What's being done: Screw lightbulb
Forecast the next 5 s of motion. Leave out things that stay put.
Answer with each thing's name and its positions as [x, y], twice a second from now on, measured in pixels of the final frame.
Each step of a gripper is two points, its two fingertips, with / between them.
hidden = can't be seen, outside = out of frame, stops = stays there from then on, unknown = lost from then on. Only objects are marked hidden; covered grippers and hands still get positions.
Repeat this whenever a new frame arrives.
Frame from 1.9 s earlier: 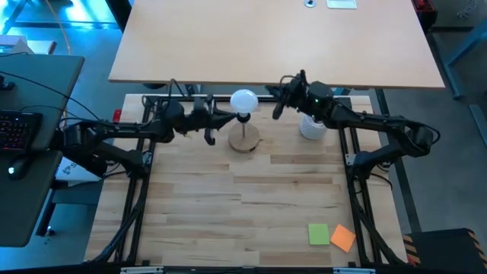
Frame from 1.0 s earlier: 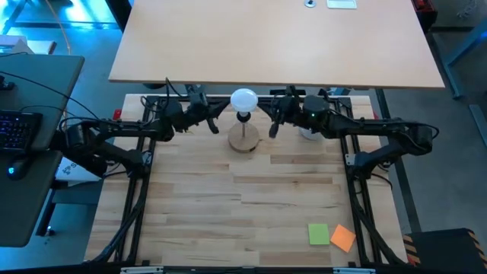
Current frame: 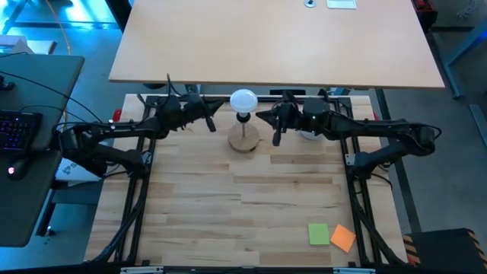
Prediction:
robot's left gripper: [226, 101]/[226, 101] [234, 117]/[234, 117] [224, 99]/[224, 99] [234, 108]/[234, 108] [229, 101]/[229, 101] [234, 101]/[234, 101] [230, 105]/[230, 105] [231, 99]/[231, 99] [237, 115]/[237, 115] [229, 96]/[229, 96] [237, 111]/[237, 111]
robot's right gripper: [257, 114]/[257, 114] [260, 98]/[260, 98] [263, 105]/[263, 105] [257, 96]/[257, 96] [266, 89]/[266, 89] [258, 99]/[258, 99] [265, 87]/[265, 87] [258, 107]/[258, 107] [264, 87]/[264, 87] [261, 106]/[261, 106] [260, 90]/[260, 90]

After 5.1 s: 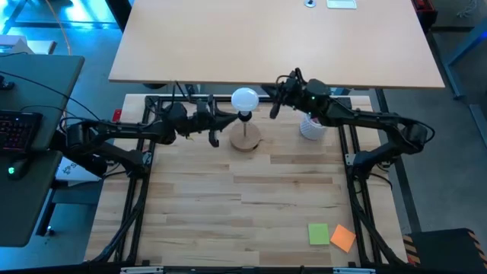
robot's left gripper: [238, 114]/[238, 114] [224, 95]/[224, 95] [233, 96]/[233, 96] [233, 106]/[233, 106] [227, 90]/[227, 90] [235, 100]/[235, 100] [231, 110]/[231, 110] [226, 93]/[226, 93] [229, 105]/[229, 105] [224, 103]/[224, 103] [219, 93]/[219, 93]
robot's right gripper: [261, 86]/[261, 86] [266, 100]/[266, 100] [259, 101]/[259, 101] [269, 83]/[269, 83] [261, 111]/[261, 111] [259, 99]/[259, 99] [262, 93]/[262, 93] [255, 100]/[255, 100] [256, 90]/[256, 90] [263, 98]/[263, 98] [261, 108]/[261, 108]

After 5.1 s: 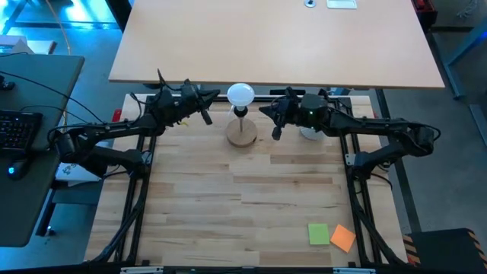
robot's left gripper: [220, 91]/[220, 91] [226, 87]/[226, 87] [230, 100]/[230, 100] [222, 86]/[222, 86] [231, 99]/[231, 99] [223, 96]/[223, 96] [214, 93]/[214, 93] [226, 85]/[226, 85] [231, 88]/[231, 88] [228, 100]/[228, 100] [225, 86]/[225, 86]
robot's right gripper: [260, 109]/[260, 109] [258, 98]/[258, 98] [262, 82]/[262, 82] [257, 97]/[257, 97] [255, 85]/[255, 85] [269, 81]/[269, 81] [270, 98]/[270, 98] [256, 93]/[256, 93] [253, 90]/[253, 90] [260, 78]/[260, 78] [251, 97]/[251, 97]

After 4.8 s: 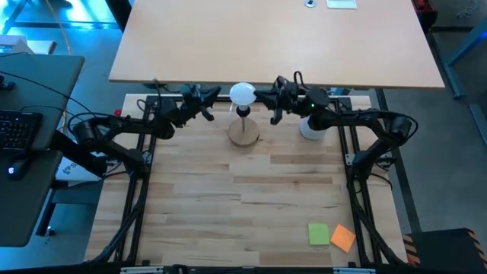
white light bulb: [243, 95] [243, 91] [242, 94] [243, 94] [242, 93] [246, 93] [250, 95] [253, 98] [250, 96] [248, 94] [247, 92]
robot's left gripper: [220, 88]/[220, 88] [232, 98]/[232, 98] [230, 97]/[230, 97] [220, 81]/[220, 81] [228, 81]/[228, 81] [238, 96]/[238, 96] [226, 86]/[226, 86] [243, 94]/[243, 94] [238, 98]/[238, 98] [221, 88]/[221, 88] [232, 81]/[232, 81]
robot's right gripper: [255, 90]/[255, 90] [252, 92]/[252, 92] [262, 90]/[262, 90] [263, 96]/[263, 96] [253, 90]/[253, 90] [261, 78]/[261, 78] [261, 86]/[261, 86] [264, 80]/[264, 80] [283, 77]/[283, 77] [282, 93]/[282, 93] [260, 90]/[260, 90]

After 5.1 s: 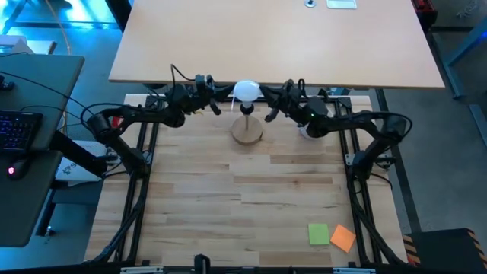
white light bulb: [247, 92] [248, 93] [250, 94] [249, 94] [249, 93] [250, 94] [260, 123] [270, 154] [275, 152] [278, 151] [285, 149]
robot's left gripper: [235, 85]/[235, 85] [237, 91]/[237, 91] [223, 90]/[223, 90] [225, 93]/[225, 93] [226, 94]/[226, 94] [227, 95]/[227, 95] [229, 101]/[229, 101] [233, 108]/[233, 108] stops
robot's right gripper: [260, 88]/[260, 88] [264, 79]/[264, 79] [262, 101]/[263, 100] [250, 111]/[253, 100] [243, 105]/[245, 95] [243, 98]/[244, 91] [258, 135]/[259, 128] [271, 162]/[274, 157] [274, 163]/[278, 157] [274, 161]/[279, 153] [285, 154]/[290, 145]

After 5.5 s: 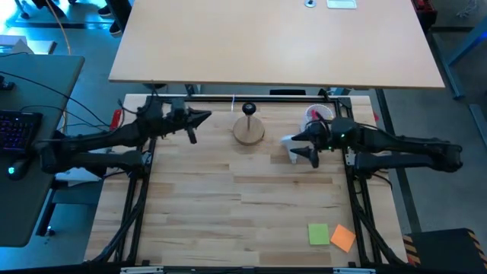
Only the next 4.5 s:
white light bulb: [292, 147] [306, 148] [317, 158] [320, 174] [313, 188] [295, 194] [281, 188] [272, 175] [272, 162] [274, 156]
robot's left gripper: [213, 113]/[213, 113] [199, 126]/[199, 126] [199, 136]/[199, 136] [195, 143]/[195, 143] [190, 144]/[190, 144] [192, 145]/[192, 145] [179, 119]/[179, 119] [156, 110]/[156, 110] stops
robot's right gripper: [290, 149]/[292, 139] [291, 144]/[290, 135] [295, 143]/[295, 143] [297, 146]/[297, 146] [301, 142]/[301, 142] [299, 143]/[299, 143] [299, 147]/[299, 147] [300, 161]/[300, 161] [313, 175]/[313, 175] [320, 185]/[320, 185]

